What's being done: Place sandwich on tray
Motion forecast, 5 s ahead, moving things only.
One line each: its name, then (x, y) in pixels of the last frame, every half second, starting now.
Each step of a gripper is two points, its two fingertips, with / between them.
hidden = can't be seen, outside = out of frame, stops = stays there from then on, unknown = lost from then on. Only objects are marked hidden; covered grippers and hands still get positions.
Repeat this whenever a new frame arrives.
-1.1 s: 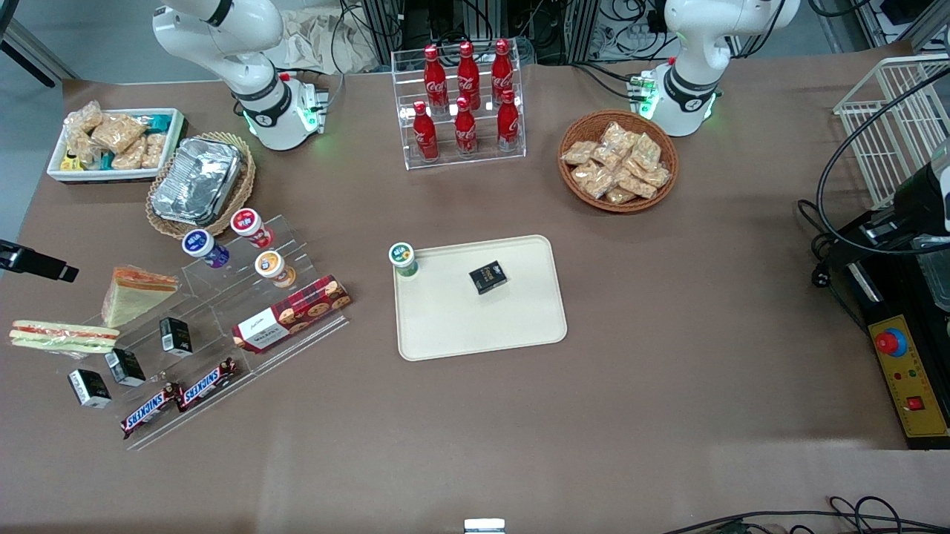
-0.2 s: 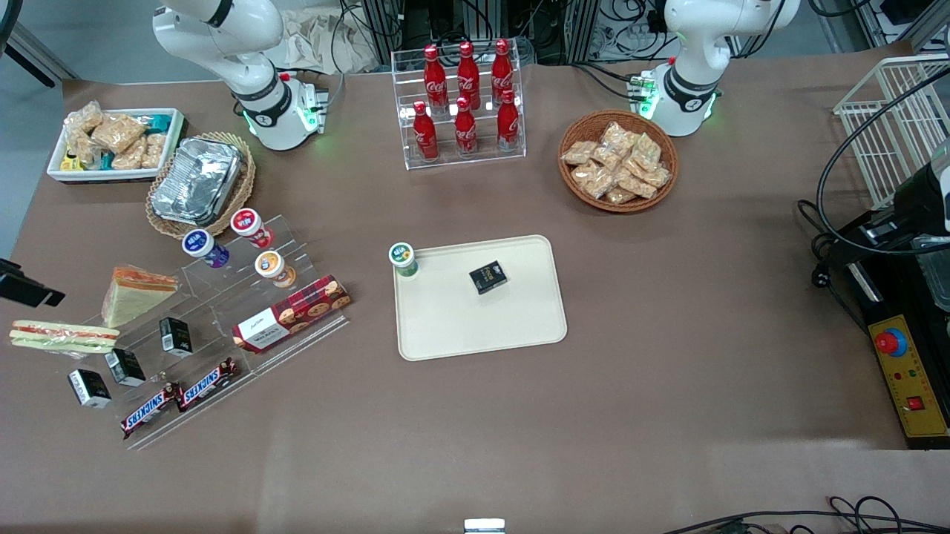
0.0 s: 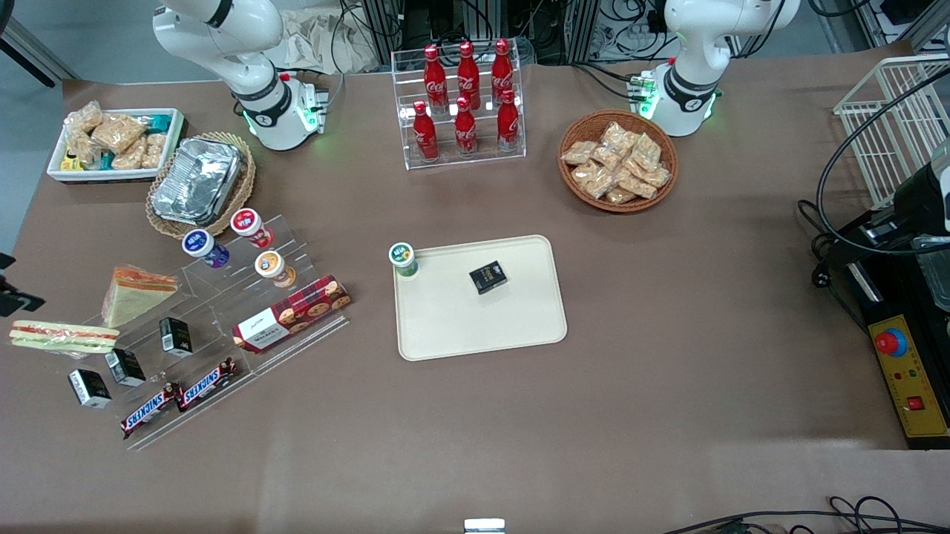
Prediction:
wrapped triangular sandwich: (64, 338) (64, 338) (64, 338) (64, 338) (64, 338) (64, 339) (64, 349) (45, 357) (49, 370) (78, 384) (157, 388)
gripper: (13, 266)/(39, 305) outside (1, 276)/outside (36, 297)/(21, 346) (42, 318)/(22, 363) (54, 320)/(34, 363) (60, 339)/(50, 357) (35, 355)/(31, 365) (21, 370)/(19, 379) (62, 388)/(65, 396) (146, 396)/(154, 401)

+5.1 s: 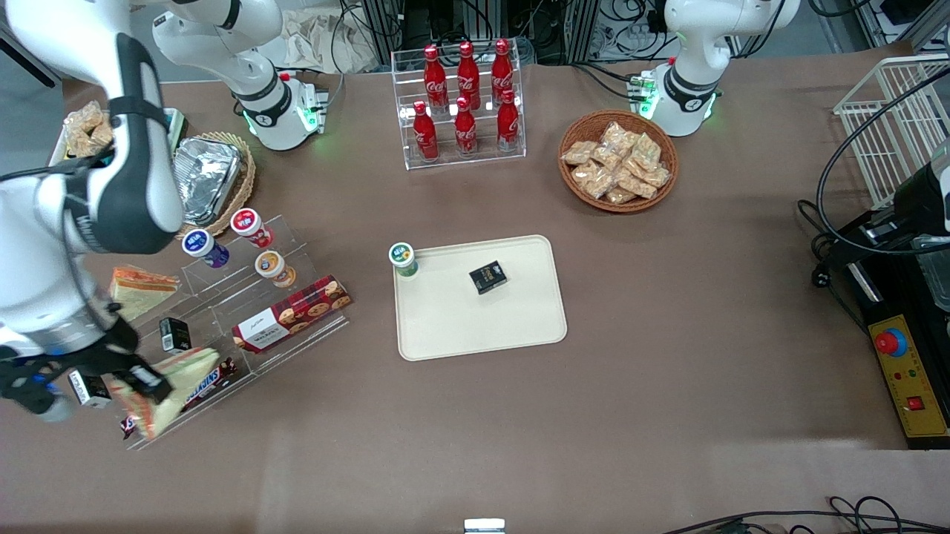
wrapped triangular sandwich: (168, 389) (292, 368) (360, 345) (427, 321) (443, 321) (457, 322) (471, 323) stops
gripper: (158, 395)/(166, 400) (288, 361)/(299, 360) (344, 343)/(354, 337) (428, 323)/(433, 314) (482, 320)/(483, 312) (484, 320)/(483, 313) (475, 326)/(475, 319) (477, 334)/(476, 313) (479, 341)/(479, 303) (461, 335)/(471, 294) (383, 319)/(414, 283)

